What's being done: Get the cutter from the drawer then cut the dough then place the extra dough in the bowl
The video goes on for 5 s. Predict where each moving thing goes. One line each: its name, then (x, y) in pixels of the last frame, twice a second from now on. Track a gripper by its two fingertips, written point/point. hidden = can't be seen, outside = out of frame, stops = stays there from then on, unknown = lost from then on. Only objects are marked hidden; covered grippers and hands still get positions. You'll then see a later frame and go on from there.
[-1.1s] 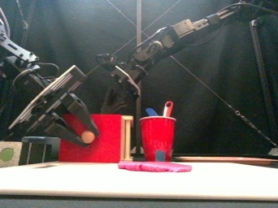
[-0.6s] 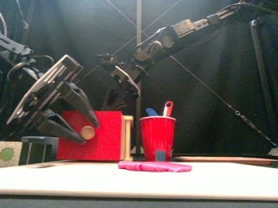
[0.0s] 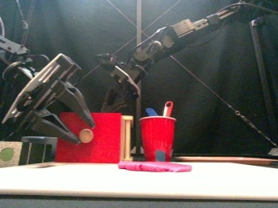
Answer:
left gripper: (94, 127)/(79, 142) (84, 121)/(71, 137) (70, 56)/(70, 76) (77, 63)/(78, 74) (71, 70)/(72, 78) (70, 75)/(71, 82) (69, 76)/(69, 83) (67, 80)/(68, 87) (66, 81)/(66, 89) (65, 83)/(66, 90) (65, 85)/(65, 92)
right gripper: (100, 118)/(106, 119) (100, 118)/(106, 119) (100, 117)/(105, 118) (101, 110)/(105, 111) (96, 96)/(101, 99) (91, 103)/(98, 107) (91, 116)/(100, 118) (93, 125)/(101, 125) (93, 121)/(99, 122) (94, 113)/(98, 114) (97, 86)/(100, 87)

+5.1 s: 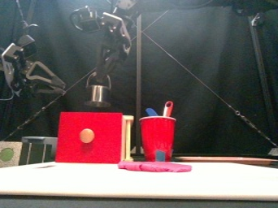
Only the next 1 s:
round metal dough cutter: (98, 93) (136, 79) (199, 106)
left gripper: (65, 86)/(65, 92) (68, 86)/(67, 93) (74, 81)/(73, 86)
right gripper: (97, 81)/(100, 82) (136, 64)/(139, 66) (195, 89)/(199, 91)

